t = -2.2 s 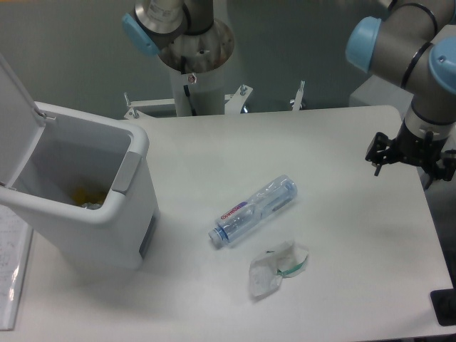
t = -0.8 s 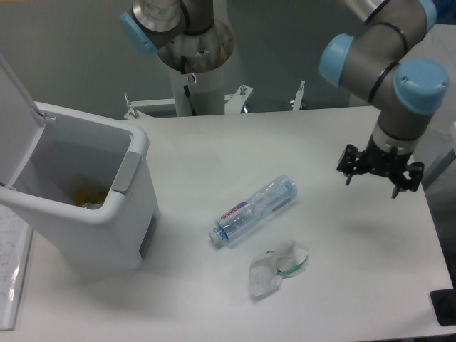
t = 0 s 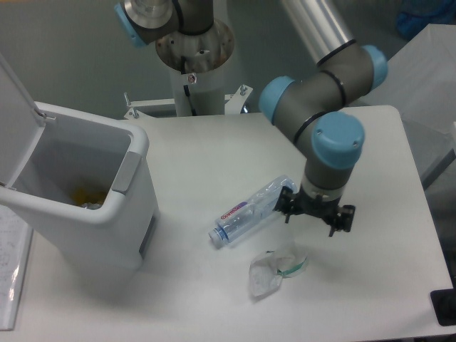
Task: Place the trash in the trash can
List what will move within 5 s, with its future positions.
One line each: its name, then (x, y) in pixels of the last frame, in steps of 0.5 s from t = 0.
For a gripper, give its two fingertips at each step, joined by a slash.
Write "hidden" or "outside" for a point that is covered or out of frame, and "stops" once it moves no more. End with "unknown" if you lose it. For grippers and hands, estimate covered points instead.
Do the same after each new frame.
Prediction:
crumpled clear plastic wrapper: (277, 269) (277, 269) (284, 278) (286, 282) (264, 273) (216, 252) (165, 226) (113, 200) (90, 190) stops
gripper: (330, 233)/(289, 221) (300, 258)/(265, 243) (280, 254)/(280, 254) (291, 254)/(291, 254) (261, 253)/(261, 253) (208, 206)/(208, 206) (121, 128)/(121, 128) (75, 127)/(57, 113) (107, 135)/(59, 100) (239, 192)/(191, 167) (276, 223)/(235, 205)

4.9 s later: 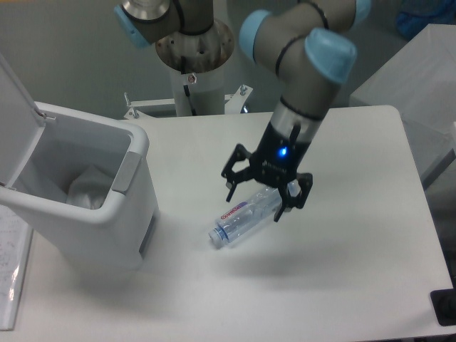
clear plastic water bottle: (254, 211) (254, 211) (254, 211) (254, 211) (251, 210) (249, 211) (251, 221) (247, 234) (226, 232) (192, 214) (133, 176)
gripper: (277, 217)/(234, 199) (253, 230)/(215, 212) (245, 229)/(211, 211) (244, 229)/(212, 211) (244, 234)/(220, 220) (242, 234)/(228, 227) (254, 250)/(238, 243) (247, 258)/(228, 252) (235, 266)/(213, 257) (195, 242)/(169, 227) (140, 194)/(115, 174)

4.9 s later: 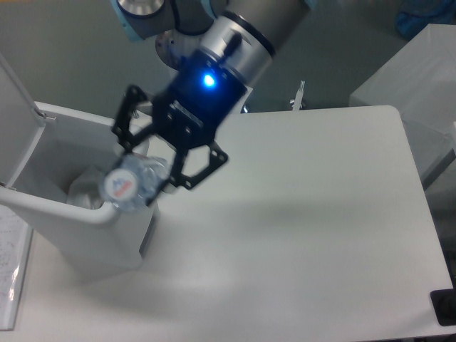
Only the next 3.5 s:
clear plastic water bottle: (141, 179) (73, 157) (60, 167) (71, 189) (63, 199) stops
gripper: (148, 202)/(122, 183) (70, 170)/(45, 146) (39, 171)/(20, 145) (52, 171)/(21, 124) (95, 166)/(57, 122) (226, 157)/(174, 125) (352, 199)/(294, 187) (383, 206)/(329, 198)

